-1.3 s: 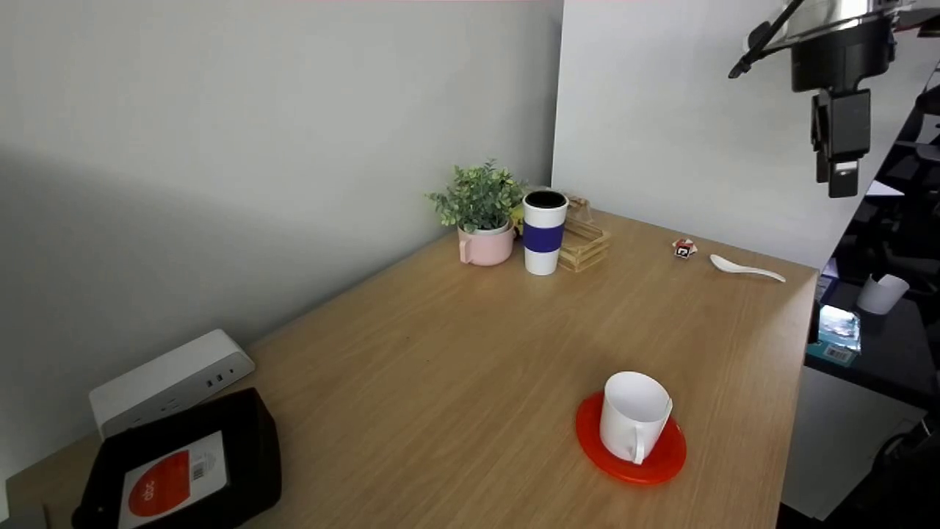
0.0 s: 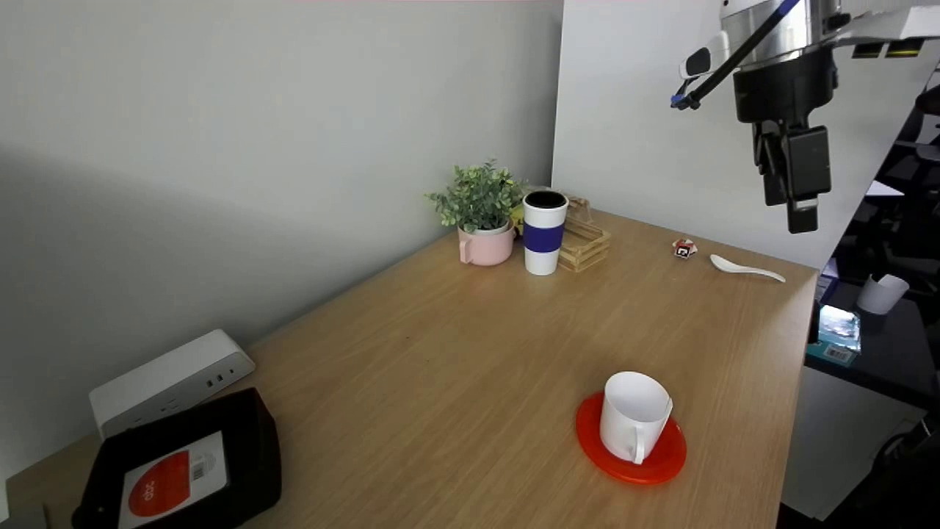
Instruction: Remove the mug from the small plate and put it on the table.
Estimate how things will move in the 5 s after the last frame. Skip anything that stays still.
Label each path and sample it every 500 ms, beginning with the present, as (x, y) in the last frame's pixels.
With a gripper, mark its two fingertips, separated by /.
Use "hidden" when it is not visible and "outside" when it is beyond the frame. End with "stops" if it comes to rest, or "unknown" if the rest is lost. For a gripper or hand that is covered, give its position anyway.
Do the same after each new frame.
white mug: (634, 417) (634, 417) (634, 417) (634, 417) (634, 417) (634, 417) (634, 417) (634, 417) (632, 416) (621, 405) (595, 409)
small red plate: (630, 438) (630, 438) (630, 438) (630, 438) (630, 438) (630, 438) (630, 438) (630, 438) (630, 438) (630, 438) (609, 439)
gripper: (775, 203)/(801, 228) (704, 242)/(721, 264) (660, 281)/(672, 308) (652, 284)/(662, 311) (644, 306)/(654, 335) (636, 330)/(645, 362) (638, 344)/(649, 378) (637, 349)/(649, 385) (621, 345)/(631, 382) (597, 359)/(604, 393) (589, 389)/(592, 403)

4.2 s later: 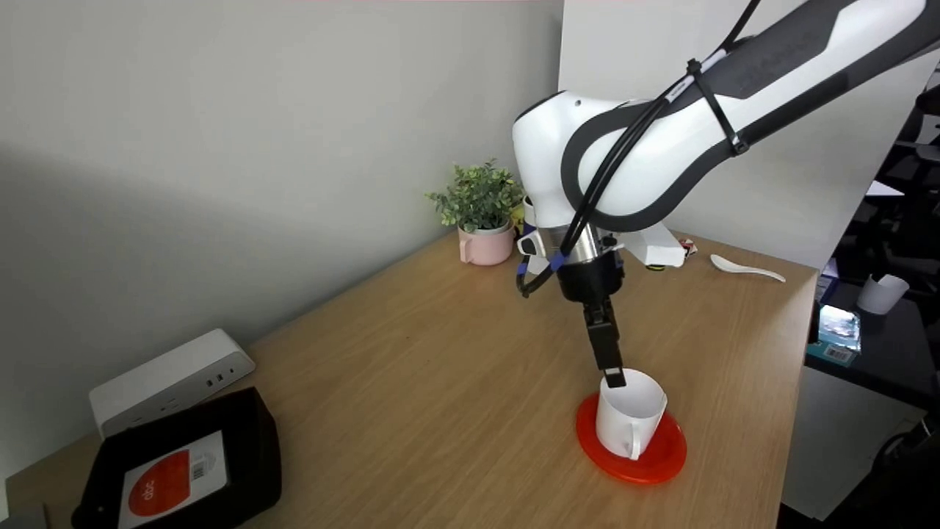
white mug: (630, 414) (615, 399) (582, 417) (603, 471) (656, 482) (678, 425) (675, 380) (637, 353) (599, 342) (574, 344) (564, 340)
small red plate: (630, 438) (630, 438) (593, 439) (588, 466) stops
gripper: (610, 346)/(619, 384) (593, 372)/(599, 398) (582, 409)/(582, 413) (597, 459)/(597, 460) (641, 462)/(641, 464) (674, 433)/(674, 435) (668, 341)/(668, 342) (643, 311)/(643, 312) (589, 346)/(589, 347) (570, 347)/(570, 347) (566, 337)/(565, 338)

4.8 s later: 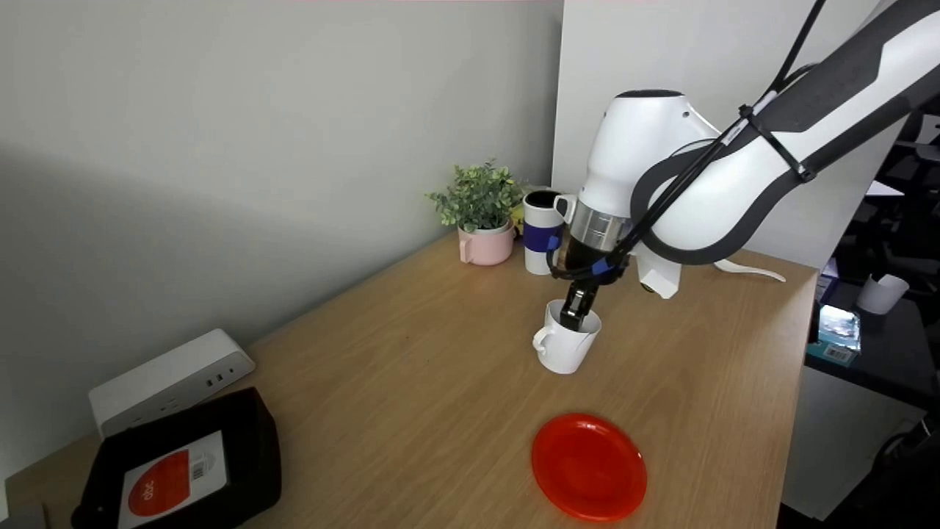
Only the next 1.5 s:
white mug: (567, 336) (560, 345) (552, 353) (546, 360)
gripper: (568, 339)/(568, 339) (565, 332)/(560, 343) (561, 325)/(548, 356) (565, 287)/(547, 333)

